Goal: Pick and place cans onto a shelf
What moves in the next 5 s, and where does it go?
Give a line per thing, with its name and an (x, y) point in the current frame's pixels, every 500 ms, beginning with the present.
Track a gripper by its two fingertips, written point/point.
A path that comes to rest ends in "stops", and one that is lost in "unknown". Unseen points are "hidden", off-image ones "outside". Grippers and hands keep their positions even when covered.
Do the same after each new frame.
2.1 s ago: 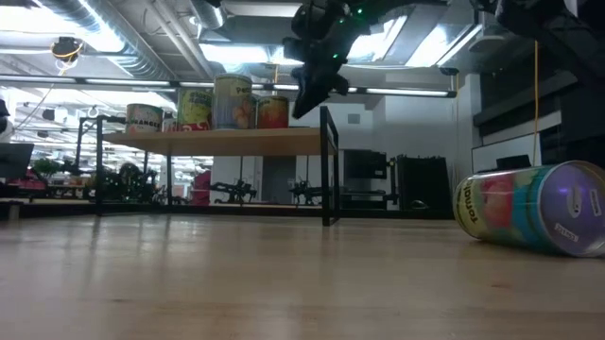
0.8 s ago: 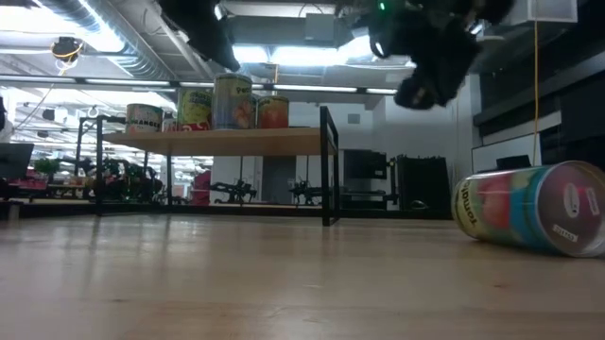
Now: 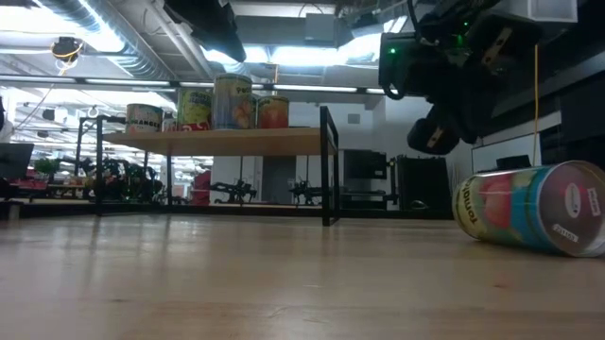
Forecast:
tomato can with blue and yellow label: (532, 208) (529, 208) (529, 208) (532, 208) (533, 208) (534, 208) (536, 208) (543, 208) (484, 195) (375, 178) (376, 183)
robot's right gripper: (478, 132)/(473, 139) (470, 149)/(461, 161) (478, 136)/(463, 155) (487, 152)/(472, 173) (499, 165)/(483, 186) (497, 168)/(486, 183) (496, 170)/(487, 180) (492, 170)/(491, 172) (448, 148)/(448, 148) (387, 133)/(387, 133) (393, 142)/(393, 142)

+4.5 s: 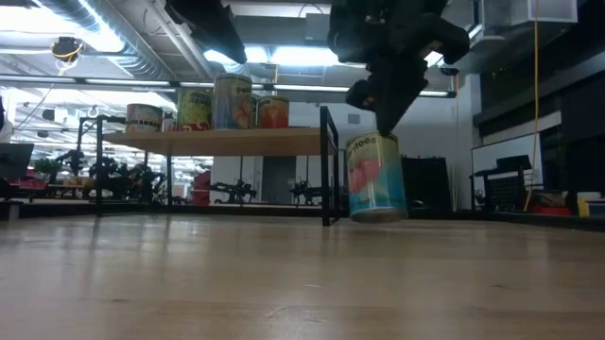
tomato can with blue and yellow label: (375, 178) (376, 183) (377, 188) stops
robot's right gripper: (387, 133)/(387, 133) (393, 142)/(393, 142) (396, 141)/(392, 142) (394, 136)/(391, 137) (372, 113)/(369, 114) (364, 113)/(362, 114) (364, 113)/(362, 114) (360, 121)/(359, 122) (365, 113)/(361, 121) (379, 114)/(369, 137) (385, 138)/(374, 155)

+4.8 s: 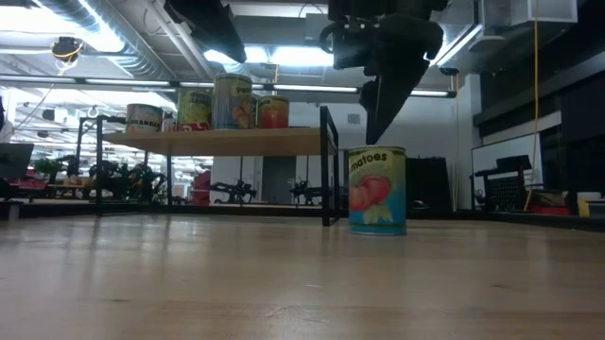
tomato can with blue and yellow label: (377, 191) (377, 191) (376, 191) (375, 191) (374, 189) (363, 119) (327, 37) (302, 46) (295, 85) (293, 97) (294, 98)
robot's left gripper: (244, 58)/(240, 49) (244, 58)/(240, 49) (244, 58)/(241, 49) (244, 58)/(241, 49) (244, 58)/(241, 49) (244, 58)/(241, 49) (248, 57)/(241, 53) (256, 48)/(251, 43) outside outside (155, 24)/(147, 16)
robot's right gripper: (383, 126)/(372, 145) (388, 149)/(377, 166) (387, 166)/(382, 179) (382, 167)/(376, 177) (374, 166)/(371, 175) (364, 116)/(361, 132) outside/(327, 21) (303, 22)/(310, 39) (293, 72)/(301, 82) (291, 81)/(299, 91) (293, 81)/(300, 92)

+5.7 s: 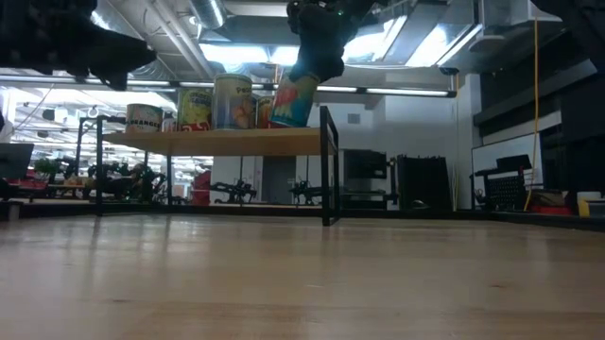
robot's left gripper: (154, 53)/(146, 46) (157, 62)/(149, 55) (157, 68)/(149, 61) stops
robot's right gripper: (294, 80)/(301, 93) (294, 80)/(301, 93) (294, 80)/(301, 93) (294, 80)/(301, 93) (293, 79)/(300, 92) (293, 78)/(299, 92) (292, 77)/(300, 93) (292, 77)/(300, 93) (316, 21)/(320, 45) (377, 14)/(381, 34) (432, 64)/(437, 85)

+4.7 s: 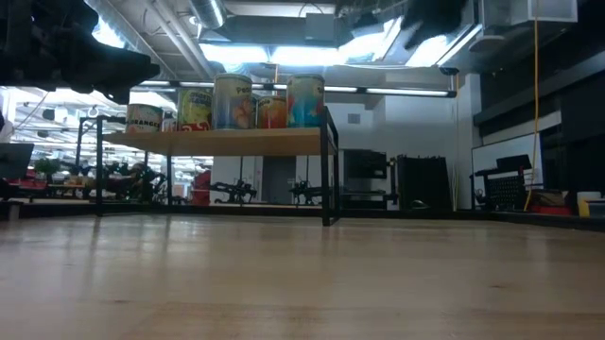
robot's right gripper: (400, 27)/(404, 47) (439, 80)/(441, 101) (440, 101)/(437, 126) (449, 110)/(442, 137) (467, 87)/(448, 117) (479, 74)/(459, 104) (474, 87)/(458, 103) (471, 88)/(460, 103) (466, 94)/(464, 98) stops

